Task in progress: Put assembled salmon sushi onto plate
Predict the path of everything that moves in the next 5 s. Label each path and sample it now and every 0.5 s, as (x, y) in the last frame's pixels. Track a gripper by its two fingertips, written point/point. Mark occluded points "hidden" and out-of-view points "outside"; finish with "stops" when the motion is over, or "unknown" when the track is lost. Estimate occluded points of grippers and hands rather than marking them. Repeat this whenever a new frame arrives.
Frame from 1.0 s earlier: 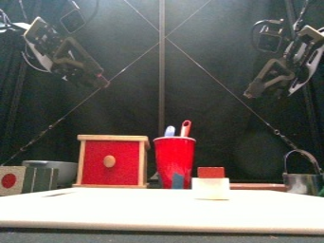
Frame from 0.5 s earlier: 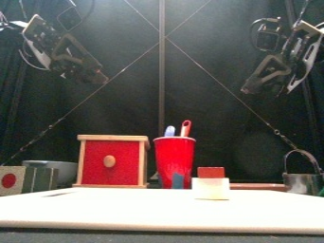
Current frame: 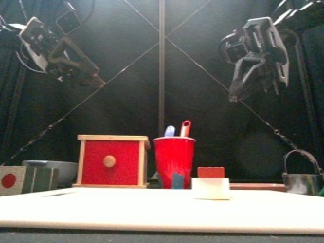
salmon sushi toy: (211, 185) (211, 185) (211, 185) (211, 185) (213, 183) (229, 146) (241, 143) (248, 167) (252, 178) stops
left gripper: (105, 83)/(102, 87) (105, 86)/(102, 89) (105, 88)/(102, 92) (103, 92)/(100, 96) (103, 92)/(100, 97) (103, 93)/(100, 96) (102, 83)/(102, 95) (102, 81)/(103, 96) (103, 81)/(103, 96) (104, 77)/(104, 92) (105, 72)/(106, 88)
right gripper: (231, 100)/(236, 100) (209, 125)/(233, 132) (186, 151)/(229, 164) (182, 172)/(235, 185) (189, 187)/(234, 187) (213, 152)/(240, 149) (230, 148)/(248, 145) (239, 172)/(254, 168) (238, 181)/(263, 177) (232, 154)/(238, 147) (227, 126)/(211, 116)

